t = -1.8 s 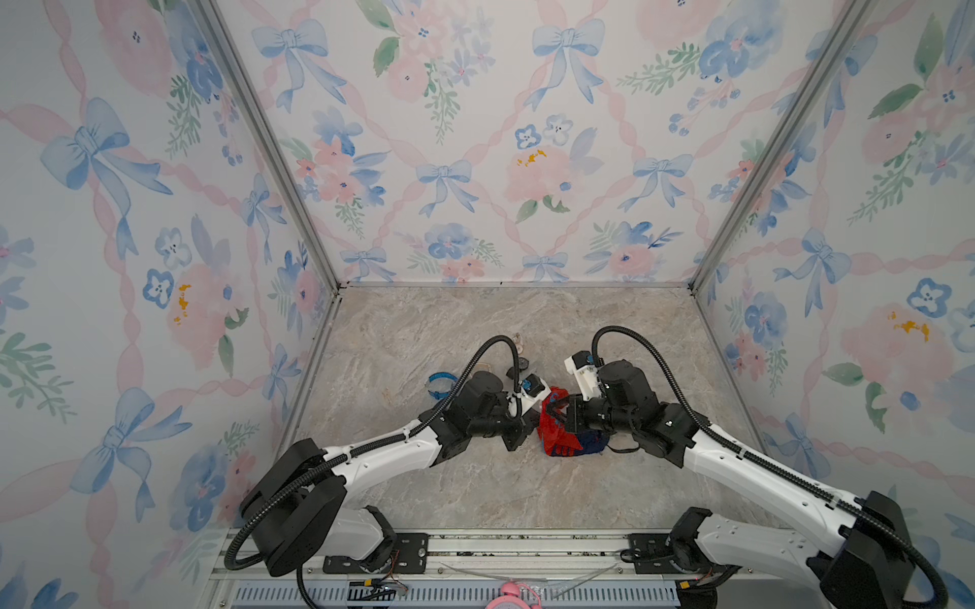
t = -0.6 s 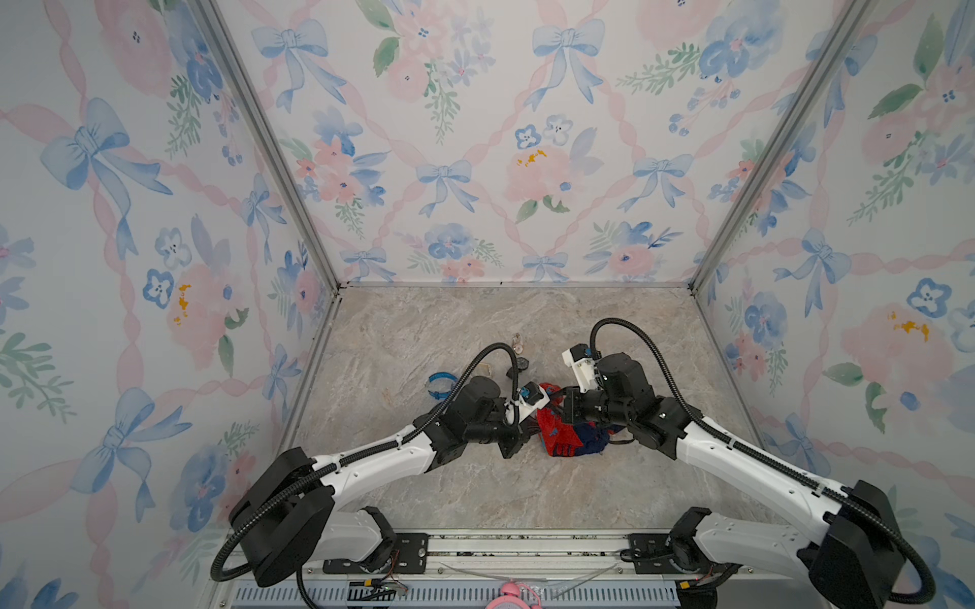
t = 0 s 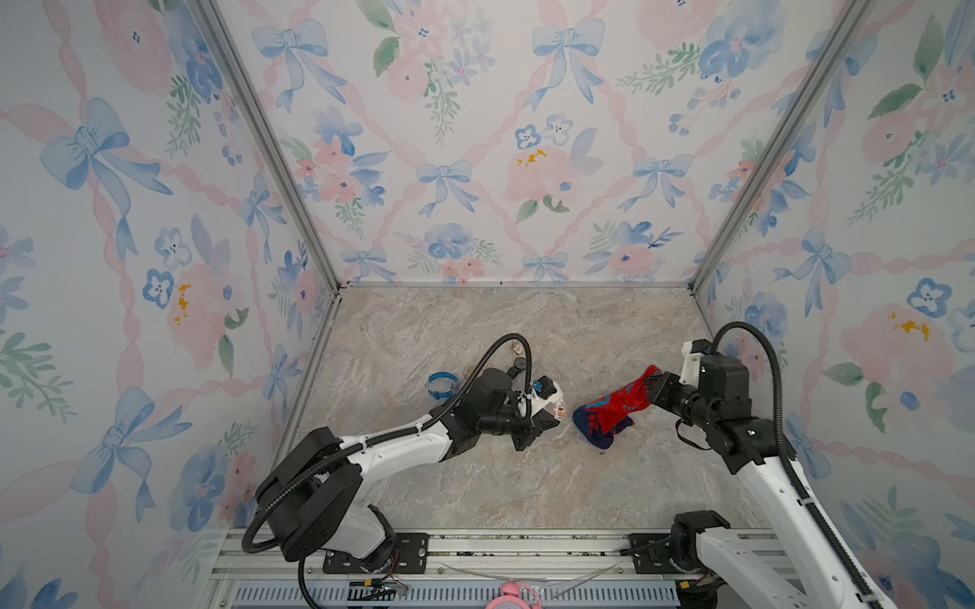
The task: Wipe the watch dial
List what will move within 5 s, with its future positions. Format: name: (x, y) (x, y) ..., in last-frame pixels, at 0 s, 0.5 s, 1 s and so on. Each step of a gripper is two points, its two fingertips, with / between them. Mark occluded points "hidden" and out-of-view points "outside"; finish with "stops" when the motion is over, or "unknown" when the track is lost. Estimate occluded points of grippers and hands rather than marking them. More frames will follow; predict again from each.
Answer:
robot's left gripper: (558, 423)/(558, 423) (565, 417)/(565, 417) (559, 409)/(567, 420) (562, 395)/(572, 409) (518, 424)/(529, 437) (507, 429)/(518, 442) (510, 429)/(519, 441) (512, 428)/(521, 441) (519, 425)/(529, 436) (523, 423)/(533, 435) (534, 416)/(542, 425)
robot's right gripper: (649, 380)/(650, 380) (653, 395)/(654, 396) (648, 400)/(649, 401) (640, 402)/(641, 403) (616, 413)/(617, 413) stops

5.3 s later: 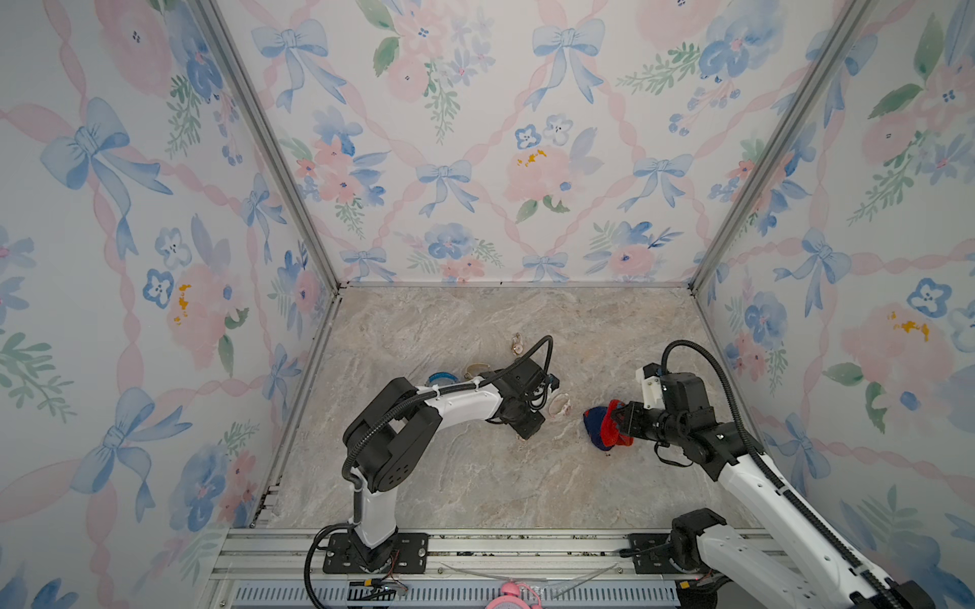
red and blue cloth: (609, 425) (609, 425) (609, 425) (602, 426) (580, 426) (552, 423) (538, 423) (550, 428) (553, 423) (547, 423) (545, 423)
robot's left gripper: (529, 422)/(538, 430) (533, 426)/(539, 432) (537, 429)/(537, 429) (522, 379)/(523, 379) (509, 386)/(509, 385) stops
robot's right gripper: (613, 414)/(614, 415) (614, 415)/(614, 415) (614, 415)/(615, 416) (600, 417)/(601, 417) (569, 417)/(570, 417) (527, 410)/(528, 409) (510, 408)/(511, 407) (533, 408)/(533, 407) (533, 405)/(534, 404) (518, 404)/(519, 404) (518, 405)/(519, 405)

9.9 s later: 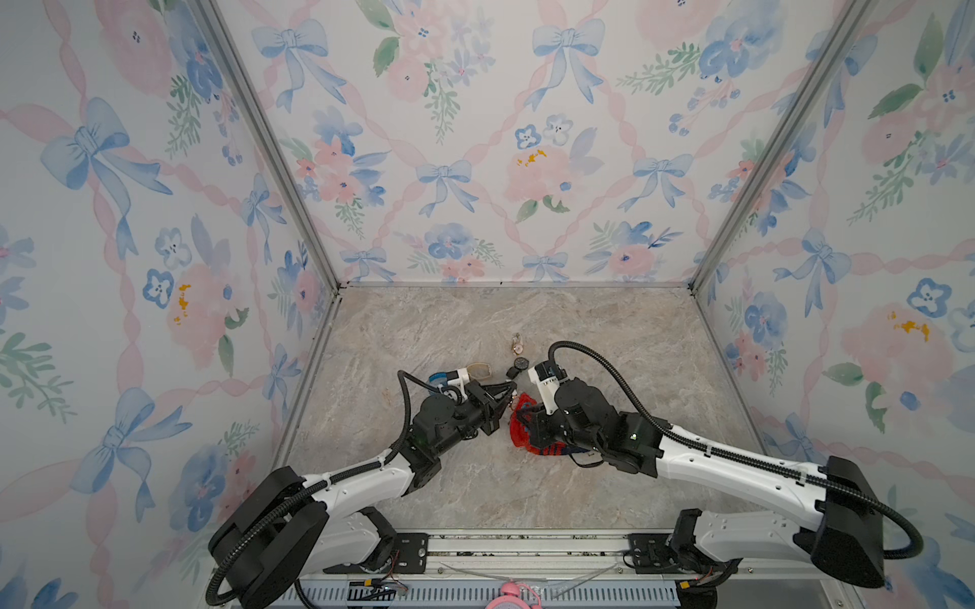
red and blue cloth: (545, 428) (544, 425) (544, 425) (560, 427) (576, 429) (584, 436) (597, 448) (599, 449) (596, 447) (589, 442) (582, 437)
robot's right gripper: (518, 414)/(519, 414) (517, 409)/(517, 409) (518, 409)/(519, 409) (523, 403)/(524, 403) (589, 402)/(590, 402) (590, 424)/(613, 423) (566, 420)/(592, 415) (544, 438)/(567, 433) (549, 438)/(567, 434) (560, 431)/(562, 431) (562, 414)/(563, 414)

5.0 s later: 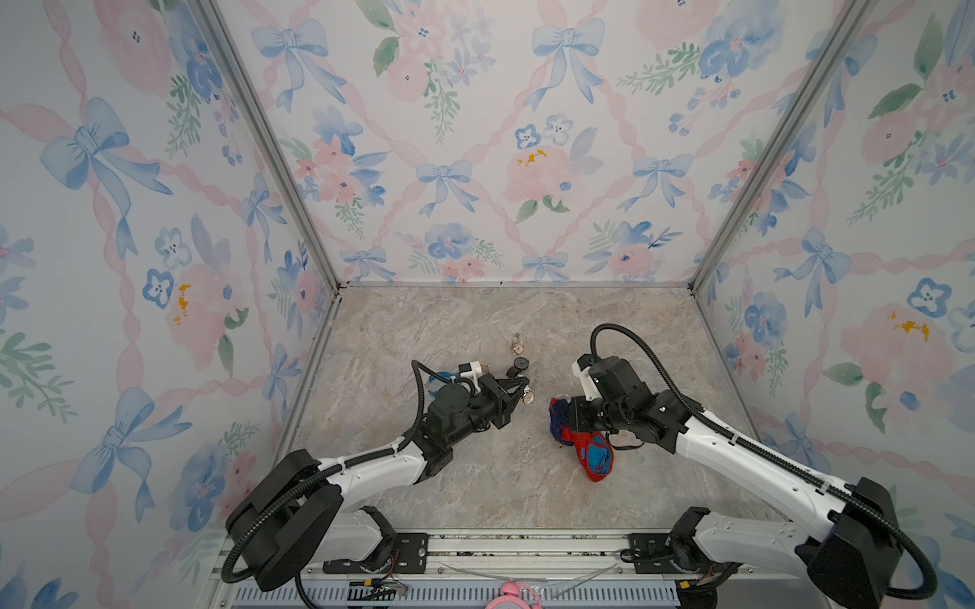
red and blue cloth: (582, 437) (565, 438) (560, 437) (559, 436) (560, 440) (553, 443) (608, 422) (636, 409) (651, 419) stops
rose-gold bracelet watch: (529, 394) (541, 397) (540, 401) (541, 402) (537, 400) (535, 401) (531, 408) (527, 416) (548, 407) (573, 405) hidden
robot's left gripper: (528, 382)/(528, 381) (546, 387)/(546, 386) (547, 388)/(547, 387) (545, 390)/(545, 390) (537, 387)/(537, 387) (537, 390)/(537, 389) (533, 395)/(533, 395) (526, 404)/(526, 404) (549, 398)/(549, 398) (585, 393)/(585, 392) (581, 406)/(591, 403)
robot's right gripper: (562, 414)/(563, 414) (553, 413)/(554, 413) (546, 410)/(548, 410) (546, 409)/(547, 409) (555, 407)/(556, 408) (539, 410)/(540, 410) (620, 391)/(621, 391) (661, 376)/(662, 377) (670, 389)/(672, 390) stops

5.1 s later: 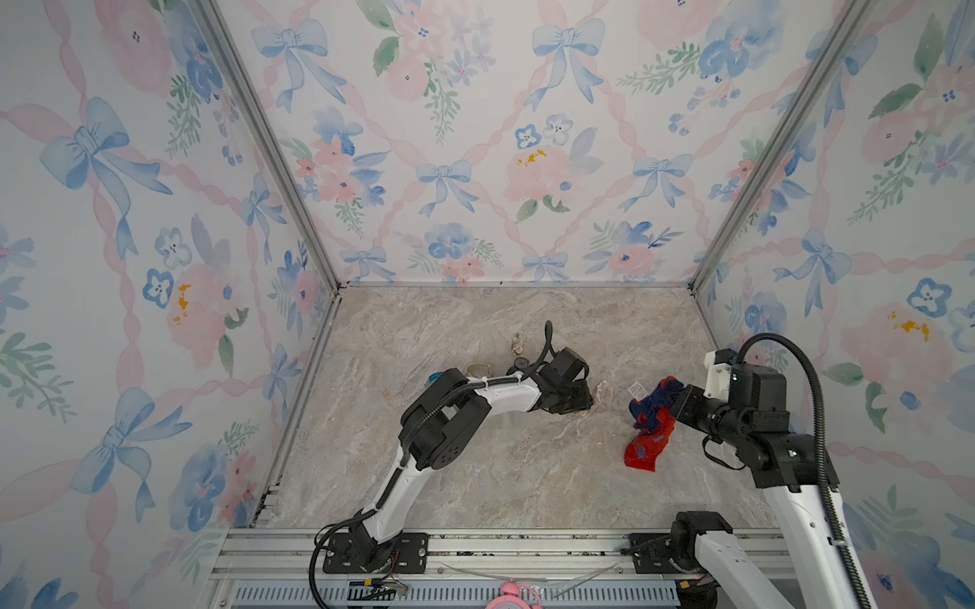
red and blue cloth: (652, 423) (651, 423) (644, 425) (640, 423) stops
small gold watch: (516, 344) (516, 344) hidden hidden hidden (516, 344) (516, 344) (516, 344) (520, 342) (527, 338) (533, 329)
robot's left gripper: (581, 405)/(593, 402) (580, 396)/(602, 394) (538, 369)/(559, 370) (517, 350)/(534, 352) (516, 340)/(534, 342) (518, 332)/(534, 334) (519, 328)/(531, 330) (519, 334)/(527, 335) (526, 331)/(529, 332) (534, 334)/(535, 334) (542, 315)/(543, 314)
robot's right gripper: (670, 395)/(671, 395) (665, 397)/(666, 398) (654, 398)/(655, 399) (646, 396)/(647, 396) (637, 400)/(638, 401) (633, 400)/(634, 400) (632, 399)/(634, 400) (631, 398)/(632, 398) (630, 399)/(631, 399) (621, 403)/(622, 403) (640, 397)/(641, 397)

